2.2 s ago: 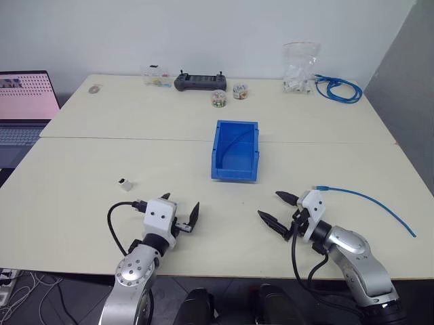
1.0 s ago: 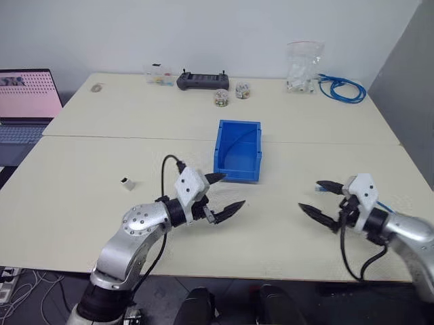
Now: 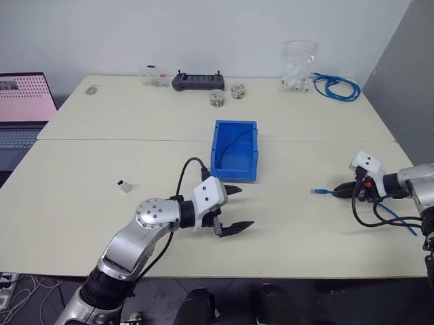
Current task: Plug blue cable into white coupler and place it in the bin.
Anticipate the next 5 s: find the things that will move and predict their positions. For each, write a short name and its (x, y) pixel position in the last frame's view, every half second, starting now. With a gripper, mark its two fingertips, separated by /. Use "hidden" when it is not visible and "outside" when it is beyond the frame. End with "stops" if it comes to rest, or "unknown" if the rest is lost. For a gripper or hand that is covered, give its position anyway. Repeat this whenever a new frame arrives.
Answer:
short blue network cable: (370, 200) (329, 209) (261, 213) (248, 214) (248, 214) (250, 214) (274, 198) (311, 173) (327, 149) (325, 143) (322, 143)
left gripper: (242, 190)/(254, 221) (209, 200)/(218, 232) (172, 211)/(183, 240) (176, 198)/(186, 225) (190, 194)/(195, 217) (199, 202)/(201, 214) (211, 202)/(212, 208) (227, 196)/(230, 201) (236, 189)/(239, 194) stops
right gripper: (334, 190)/(332, 194) (294, 197)/(293, 201) (229, 204)/(228, 209) (227, 204)/(227, 222) (240, 202)/(237, 226) (247, 201)/(242, 226) (248, 200)/(243, 223) (249, 198)/(243, 219) (243, 183)/(238, 197) (237, 177)/(234, 184) (236, 180)/(234, 184)

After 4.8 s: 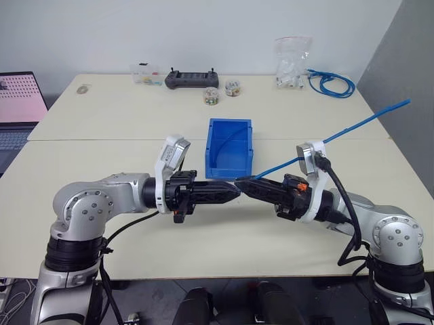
short blue network cable: (323, 142) (320, 144) (319, 142) (319, 142) (317, 142) (317, 142) (316, 143) (315, 144) (325, 154) (306, 165) (279, 175)
white coupler: hidden hidden (117, 187) (122, 184) (125, 183) hidden hidden hidden (192, 194) (219, 215) (230, 224)
left gripper: (239, 189)/(241, 194) (237, 190)/(240, 197) (218, 196)/(227, 218) (118, 189)/(158, 189) (105, 195)/(135, 186) (115, 191)/(136, 179) (118, 190)/(134, 179) (119, 190)/(132, 183) (188, 193)/(197, 198) (216, 212)/(223, 222) (229, 219)/(233, 232)
right gripper: (236, 179)/(234, 183) (235, 181)/(233, 186) (243, 175)/(242, 179) (247, 174)/(245, 178) (245, 174)/(243, 178) (245, 177)/(243, 181) (245, 179)/(243, 183) (245, 179)/(243, 183) (251, 188)/(249, 193) (241, 198)/(240, 204) (227, 208)/(227, 215)

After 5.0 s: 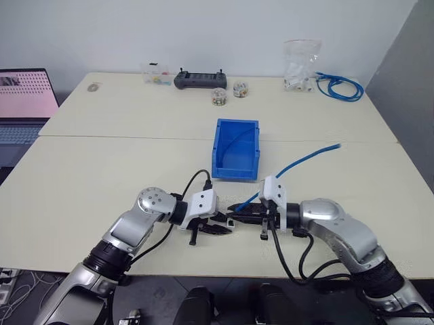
short blue network cable: (279, 175) (272, 178) (267, 181) (266, 180) (260, 182) (253, 184) (254, 182) (295, 125) (271, 115) (244, 124) (222, 131)
white coupler: (230, 224) (229, 226) (228, 227) (228, 227) (228, 229) (227, 230) (227, 230) (241, 183) (238, 168) (236, 166) (234, 163)
left gripper: (229, 219)/(233, 232) (227, 219)/(232, 232) (227, 220)/(231, 232) (227, 221)/(231, 232) (227, 221)/(231, 233) (226, 222)/(230, 234) (224, 222)/(229, 239) (193, 171)/(210, 198) (186, 157)/(206, 181) (179, 152)/(200, 175) (164, 152)/(186, 172)
right gripper: (227, 208)/(227, 215) (225, 212)/(225, 219) (224, 215)/(224, 222) (224, 217)/(224, 223) (224, 218)/(224, 225) (224, 219)/(222, 226) (223, 218)/(222, 225) (241, 170)/(240, 177) (247, 142)/(242, 153) (255, 126)/(246, 144) (266, 139)/(255, 161)

